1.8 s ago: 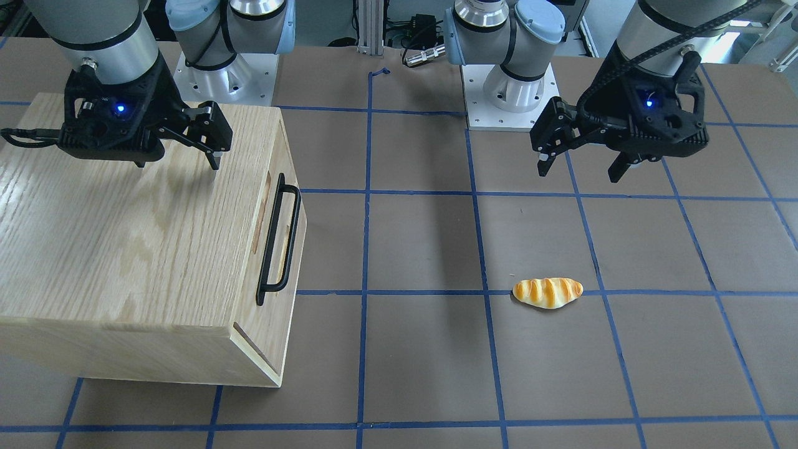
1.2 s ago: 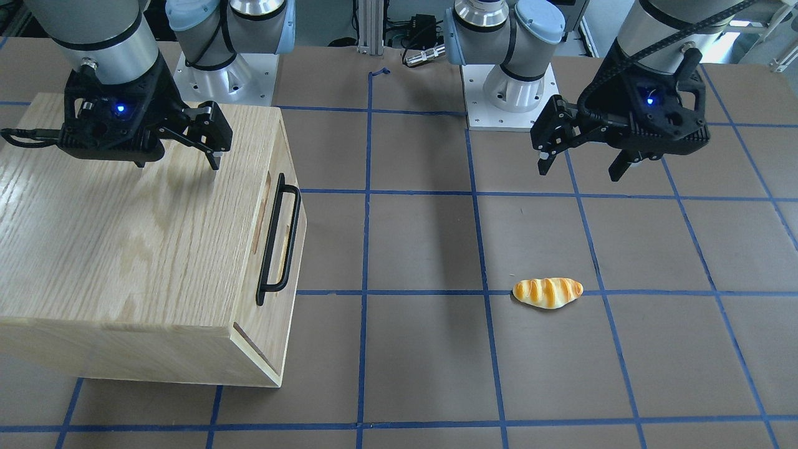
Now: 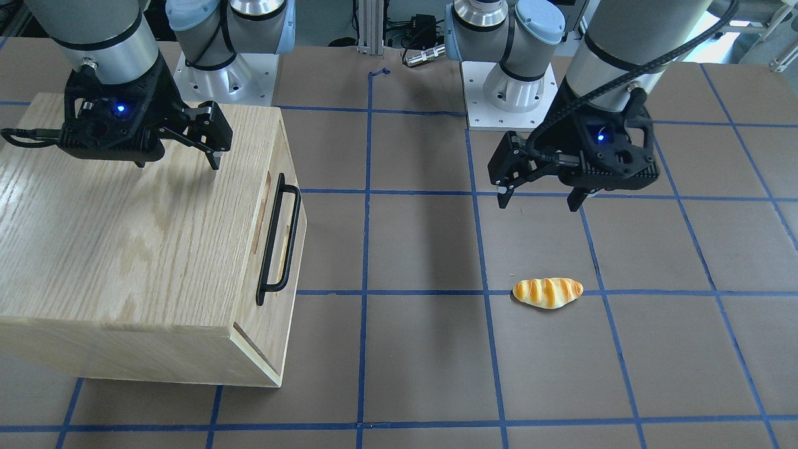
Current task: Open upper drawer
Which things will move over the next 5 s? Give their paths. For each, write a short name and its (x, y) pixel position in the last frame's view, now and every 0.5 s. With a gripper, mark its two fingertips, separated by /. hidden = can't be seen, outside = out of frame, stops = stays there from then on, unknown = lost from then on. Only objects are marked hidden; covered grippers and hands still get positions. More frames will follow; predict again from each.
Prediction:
robot's left gripper: (588, 209)/(522, 206) (496, 261)/(433, 256) (401, 279)/(339, 276) (370, 273)/(310, 270) (351, 264)/(292, 259) (349, 264)/(290, 258) (348, 262)/(289, 256) (341, 258)/(282, 251) (338, 258)/(280, 251) (341, 262)/(284, 255) (354, 268)/(296, 259)

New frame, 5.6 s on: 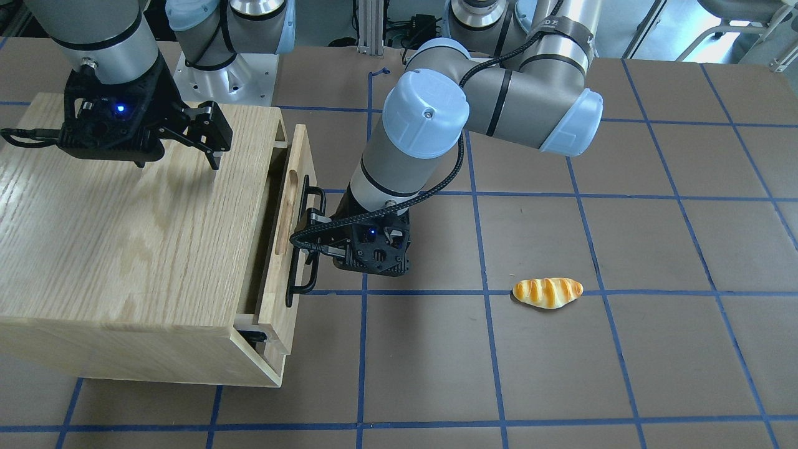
wooden drawer with black handle: (191, 236) (215, 237) (250, 239) (273, 240) (292, 241) (309, 242) stops
robot's left gripper: (379, 277)/(321, 270) (402, 284)/(344, 279) (429, 290)/(373, 287) (456, 295)/(400, 292) (481, 293)/(427, 291) (495, 285)/(440, 282) (528, 235)/(472, 231) (628, 192)/(569, 189) (648, 164)/(585, 163) (618, 164)/(553, 162) (614, 162)/(548, 161)

